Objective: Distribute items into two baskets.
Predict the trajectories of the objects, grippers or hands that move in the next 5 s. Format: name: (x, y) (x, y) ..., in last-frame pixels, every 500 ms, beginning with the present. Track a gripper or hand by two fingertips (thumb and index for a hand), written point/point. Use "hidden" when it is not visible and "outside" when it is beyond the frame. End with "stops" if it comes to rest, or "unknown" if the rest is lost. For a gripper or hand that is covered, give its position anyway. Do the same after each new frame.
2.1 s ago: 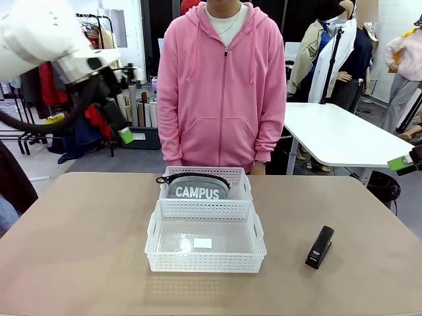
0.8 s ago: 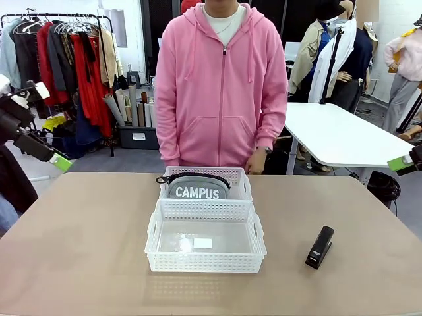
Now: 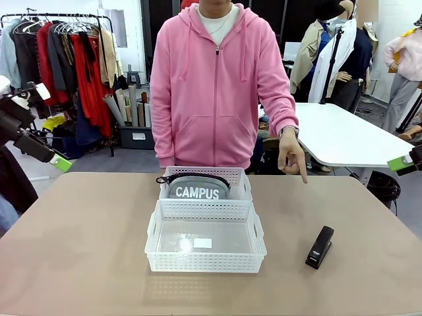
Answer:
hand on the left: (175, 183)/(170, 190) (167, 183)/(162, 190) (166, 184)/(161, 190) (164, 184)/(159, 191) (169, 184)/(164, 191) (174, 184)/(169, 191) stops
hand on the right: (281, 169)/(306, 183) (280, 177)/(307, 193) (281, 179)/(309, 195) (282, 180)/(310, 196) (285, 184)/(311, 201) (287, 188)/(312, 205) (288, 188)/(313, 205) (288, 188)/(313, 206) stops
robot's right gripper: (396, 173)/(390, 166) (396, 173)/(390, 166) (390, 175)/(383, 169) (373, 187)/(358, 177) (376, 206)/(346, 193) (376, 224)/(334, 209) (357, 220)/(320, 202) (345, 234)/(311, 216) (338, 245)/(306, 227) (339, 255)/(307, 238) (339, 258)/(307, 241)

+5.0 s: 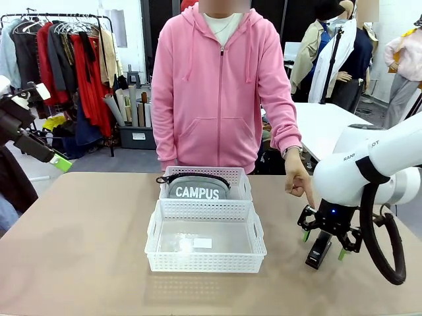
black stapler: (320, 248) (320, 248) (320, 248) (320, 248) (320, 250) (320, 250) (323, 239) (345, 218) (351, 191) (354, 173) (354, 172)
hand on the right: (288, 192)/(314, 209) (287, 191)/(313, 208) (286, 191)/(312, 208) (286, 191)/(312, 209) (272, 174)/(286, 184) (257, 180)/(262, 188) (254, 183)/(258, 190) (261, 184)/(265, 190) (255, 183)/(259, 189) (245, 180)/(249, 188) (243, 180)/(247, 188)
robot's right gripper: (339, 258)/(307, 241) (339, 258)/(307, 240) (339, 258)/(307, 240) (334, 257)/(310, 244) (326, 255)/(315, 249) (326, 255)/(316, 249) (328, 244)/(317, 239) (350, 218)/(338, 216) (355, 184)/(347, 186) (356, 172)/(348, 175) (356, 173)/(349, 175)

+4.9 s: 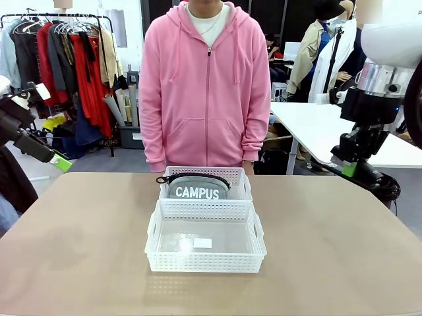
black stapler: (354, 172) (354, 172) (354, 172) (349, 173) (337, 176) (326, 179) (305, 183) (270, 188) (236, 194) (211, 203) (205, 218)
hand on the left: outside (169, 182)/(164, 188) (192, 176)/(188, 189) (205, 174)/(201, 191) (203, 177)/(198, 195) (201, 181)/(195, 199) (199, 183)/(193, 202) (198, 183)/(191, 202) (197, 182)/(190, 202) (194, 179)/(188, 196) (184, 169)/(178, 181)
robot's right gripper: (356, 173)/(348, 175) (357, 173)/(349, 175) (357, 173)/(349, 175) (357, 173)/(349, 175) (357, 173)/(349, 175) (343, 174)/(335, 178) (308, 184)/(303, 190) (267, 190)/(262, 197) (231, 196)/(228, 204) (210, 202)/(209, 211) (205, 220)/(205, 229)

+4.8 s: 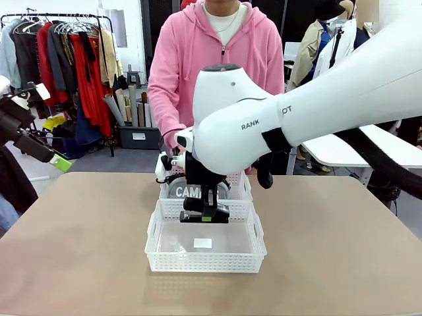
black stapler: (204, 211) (206, 228) (206, 239) (207, 244) stops
hand on the left: (191, 174)/(186, 188) (173, 163)/(167, 170) outside outside outside outside outside outside outside outside outside
robot's right gripper: (205, 212)/(205, 220) (207, 228)/(207, 236) (207, 240)/(207, 249) (207, 245)/(208, 254) (210, 236)/(210, 250) (222, 208)/(220, 234) (231, 207)/(227, 233) (229, 208)/(225, 234) (256, 195)/(249, 218) (326, 189)/(311, 196) (358, 179)/(346, 180)

